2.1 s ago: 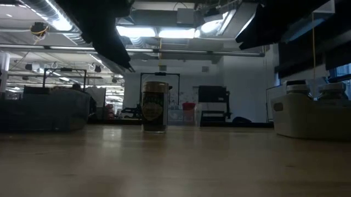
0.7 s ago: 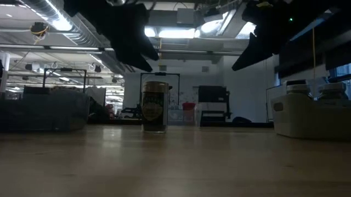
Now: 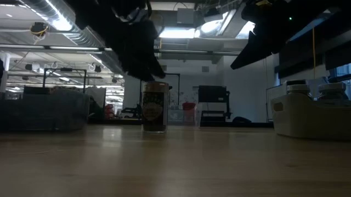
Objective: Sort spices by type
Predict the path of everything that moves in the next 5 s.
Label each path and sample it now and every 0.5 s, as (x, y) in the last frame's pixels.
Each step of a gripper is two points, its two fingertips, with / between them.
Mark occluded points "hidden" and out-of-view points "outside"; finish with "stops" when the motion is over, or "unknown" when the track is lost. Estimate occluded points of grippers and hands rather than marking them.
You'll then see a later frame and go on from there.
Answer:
dark spice jar with gold lid: (155, 107) (155, 107) (139, 84) (122, 60) (95, 67) (65, 81) (40, 93) (33, 99) (35, 102) (40, 103) (41, 103)
robot's left gripper: (156, 83)/(164, 77) (159, 95)/(166, 93) (159, 95)/(164, 92) (133, 56)/(137, 46) (90, 45)/(93, 36) (63, 66)/(69, 62) (54, 85)/(59, 85) (52, 88)/(55, 90) (51, 88)/(53, 90) (50, 88)/(53, 91) (68, 61)/(73, 58)

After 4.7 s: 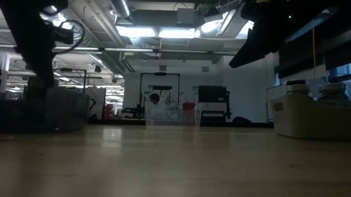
robot's left gripper: (52, 84)/(54, 86) (74, 56)/(82, 54) (76, 59)/(88, 60) (75, 65)/(89, 69) (78, 70)/(91, 75) (73, 71)/(89, 77) (71, 77)/(91, 82) (67, 79)/(88, 84) (65, 82)/(86, 90) (64, 86)/(86, 94) (66, 95)/(88, 103)
robot's right gripper: (230, 65)/(233, 67) (230, 65)/(233, 67) (221, 66)/(224, 65) (210, 69)/(214, 69) (208, 90)/(210, 85) (204, 85)/(204, 81) stops

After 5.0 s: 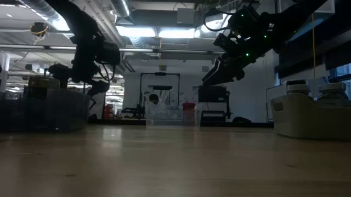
dark spice jar with gold lid: (42, 103) (42, 103) (42, 103) (42, 103) (42, 103) (42, 103) (42, 103) (42, 103) (35, 103) (26, 103) (26, 103)
pale spice jar with gold lid: (63, 107) (70, 106) (77, 105) (84, 104) (102, 77) (94, 56) (81, 52) (69, 68) (64, 86) (58, 97) (58, 99)
robot's left gripper: (67, 95)/(87, 103) (74, 98)/(92, 105) (78, 99)/(92, 105) (85, 97)/(98, 102) (100, 74)/(112, 75) (97, 54)/(106, 50) (85, 50)/(91, 43) (73, 69)/(80, 65) (68, 84)/(75, 82) (62, 89)/(70, 89) (64, 88)/(72, 88)

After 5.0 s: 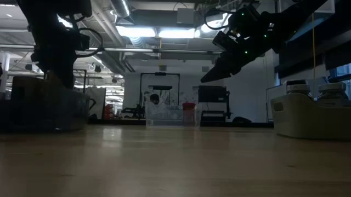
robot's left gripper: (64, 88)/(72, 88) (63, 88)/(73, 88) (79, 65)/(91, 62) (78, 66)/(95, 66) (76, 78)/(91, 82) (80, 80)/(91, 86) (83, 92)/(87, 99) (84, 99)/(86, 106) (84, 104)/(84, 111) (86, 107)/(85, 112) (80, 106)/(77, 110)

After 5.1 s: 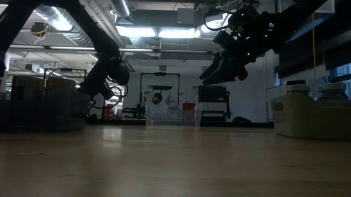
small red spice container: hidden (88, 108) (114, 90) (133, 83) (145, 87) (157, 90) (159, 100) (160, 106) (160, 108) (160, 112) (160, 113)
robot's left gripper: (79, 106)/(77, 110) (88, 99)/(85, 103) (116, 80)/(115, 84) (138, 72)/(138, 76) (151, 70)/(152, 74) (157, 79)/(159, 82) (155, 95)/(156, 97) (156, 101)/(157, 103) (155, 104)/(156, 107) (157, 103)/(158, 107) (157, 98)/(159, 102)

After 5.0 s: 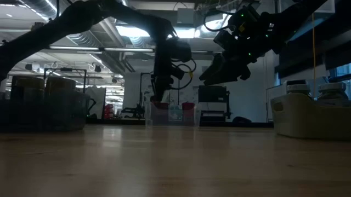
robot's left gripper: (157, 98)/(159, 102) (151, 74)/(154, 76) (146, 36)/(151, 34) (117, 29)/(124, 22) (39, 9)/outside outside outside outside outside outside outside
robot's right gripper: (204, 83)/(200, 79) (204, 83)/(200, 79) (204, 83)/(200, 79) (202, 80)/(200, 80) (201, 78)/(201, 81) (200, 76)/(201, 80) stops

